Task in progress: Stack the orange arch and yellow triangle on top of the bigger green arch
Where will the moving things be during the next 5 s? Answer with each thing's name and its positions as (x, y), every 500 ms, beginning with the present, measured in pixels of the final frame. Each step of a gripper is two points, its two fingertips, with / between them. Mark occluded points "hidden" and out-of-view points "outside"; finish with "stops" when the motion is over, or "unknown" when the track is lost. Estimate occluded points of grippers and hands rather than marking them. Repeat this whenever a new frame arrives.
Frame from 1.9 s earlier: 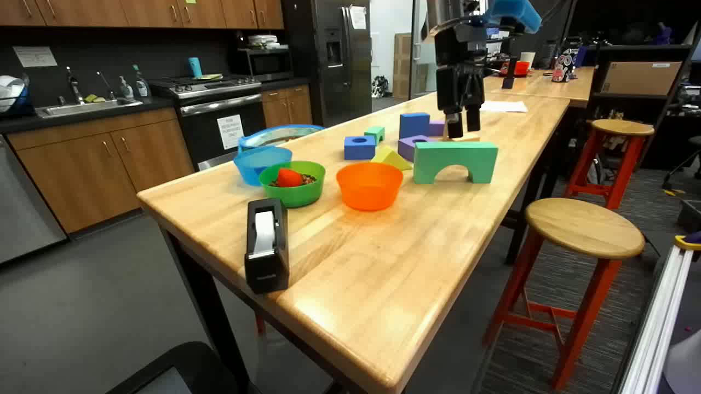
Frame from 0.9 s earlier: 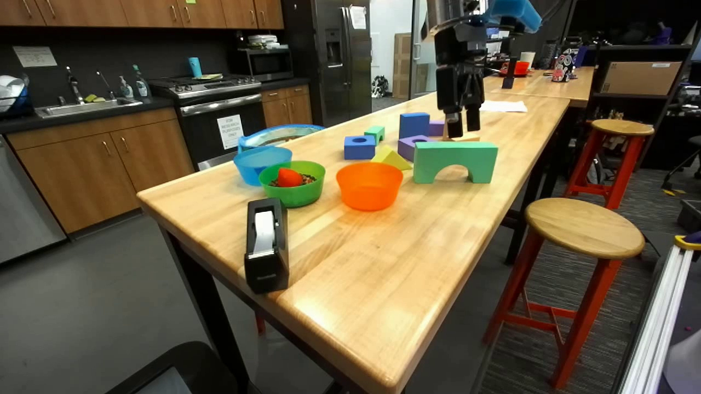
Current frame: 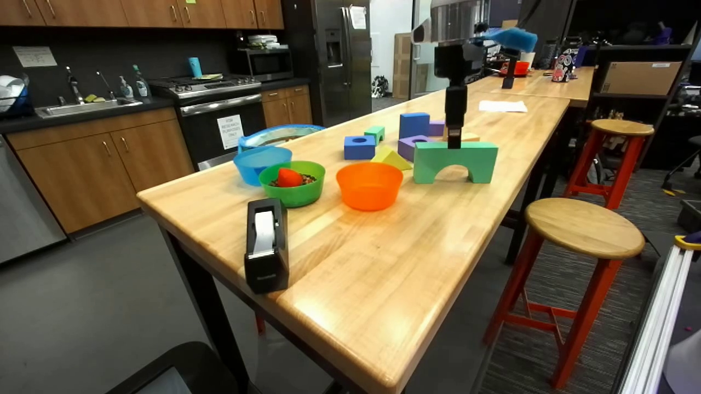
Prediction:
gripper: (455, 135)/(455, 149) (463, 147)/(462, 158) (465, 156)/(464, 162) (467, 156)/(464, 162) (472, 155)/(466, 160) (473, 147)/(466, 151) (473, 153)/(466, 158) (476, 150)/(463, 158) (470, 120)/(450, 128) (466, 106)/(447, 115) (461, 104)/(449, 117)

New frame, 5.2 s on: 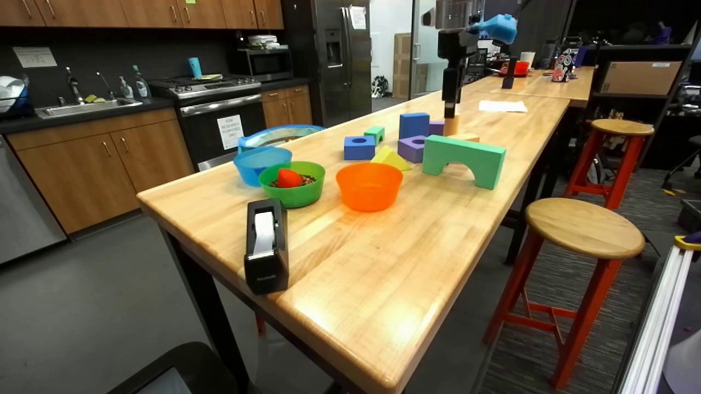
gripper: (455, 104)/(450, 118) (449, 101)/(453, 115) (442, 103)/(449, 117) (442, 107)/(457, 119) (451, 118)/(473, 128) (451, 137)/(473, 146) (454, 134)/(476, 143) (454, 127)/(475, 137) (454, 130)/(477, 141) (455, 133)/(477, 143) (455, 137)/(475, 147)

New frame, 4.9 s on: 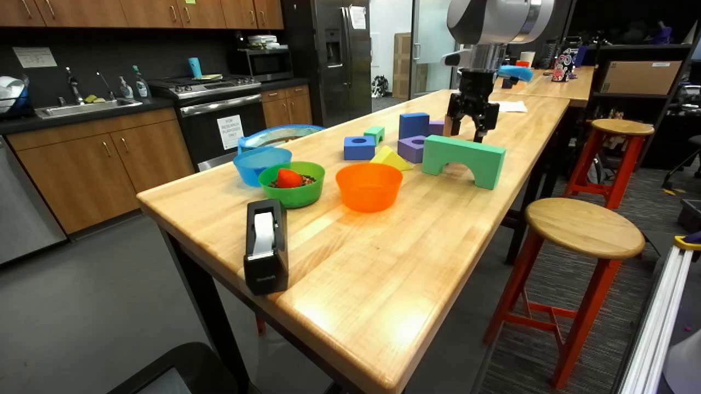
orange arch block: (462, 143) (465, 139) (468, 134) (478, 118) (488, 108) (493, 109) (486, 113) (470, 124) (458, 129) (461, 126) (468, 128)
gripper: (455, 136)/(476, 146) (459, 142)/(468, 147) (462, 134)/(470, 140) (474, 117)/(480, 123) (485, 103)/(487, 109) (492, 107)/(494, 113) (484, 110)/(483, 115) (472, 125)/(465, 129) (459, 127)/(451, 131) (463, 125)/(455, 129) (470, 127)/(462, 131)

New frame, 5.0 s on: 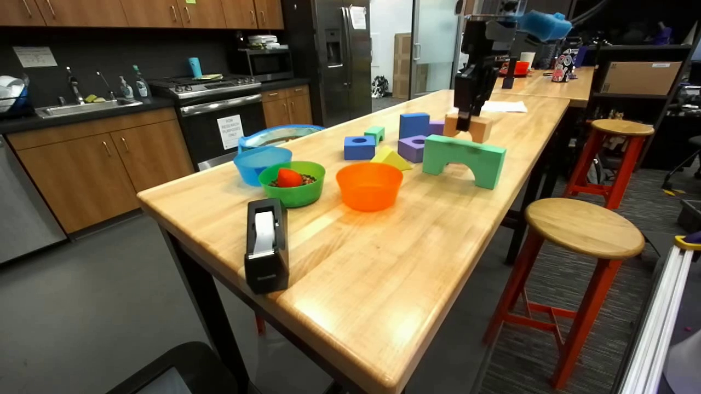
gripper: (470, 127)/(462, 131) (477, 129)/(470, 134) (478, 129)/(471, 133) (475, 129)/(469, 134) (475, 130)/(468, 135) (474, 133)/(468, 139) (478, 125)/(465, 135) (472, 109)/(461, 121) (440, 93)/(441, 109) (432, 87)/(449, 107) (414, 89)/(443, 108)

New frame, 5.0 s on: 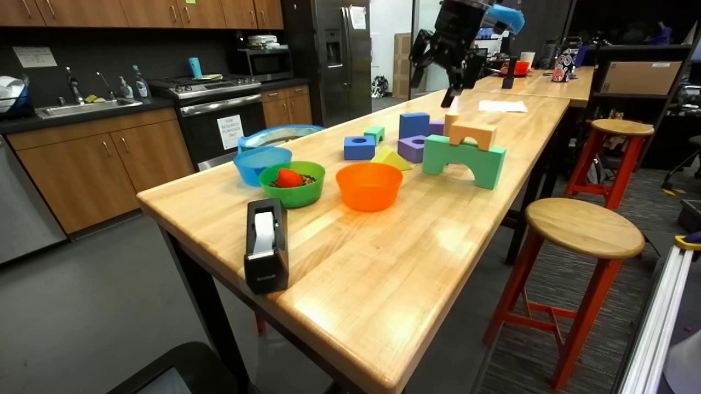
gripper: (414, 89)/(443, 108) (387, 102)/(419, 118) (382, 112)/(412, 128) (388, 115)/(413, 132) (385, 127)/(409, 143) (388, 134)/(407, 150) (390, 148)/(406, 164) (387, 144)/(402, 160) (384, 140)/(398, 155) (383, 143)/(398, 158) (385, 149)/(396, 162)

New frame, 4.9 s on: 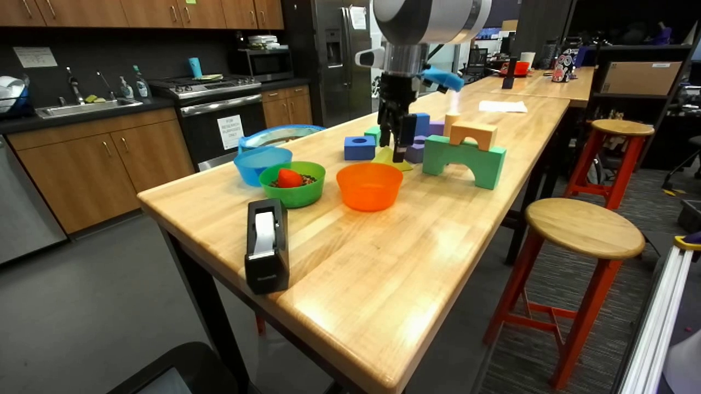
yellow triangle block: (390, 159) (390, 159) (388, 153) (404, 123) (423, 90) (442, 65) (459, 75) (464, 87) (462, 91) (466, 92) (474, 101)
gripper: (384, 147)/(397, 162) (386, 153)/(391, 160) (386, 147)/(391, 154) (395, 100)/(399, 106) (421, 57)/(423, 63) (444, 56)/(442, 61) (463, 68)/(461, 72) (469, 80)/(464, 82) (465, 84)/(458, 87) (470, 85)/(461, 87) (481, 93)/(472, 96)

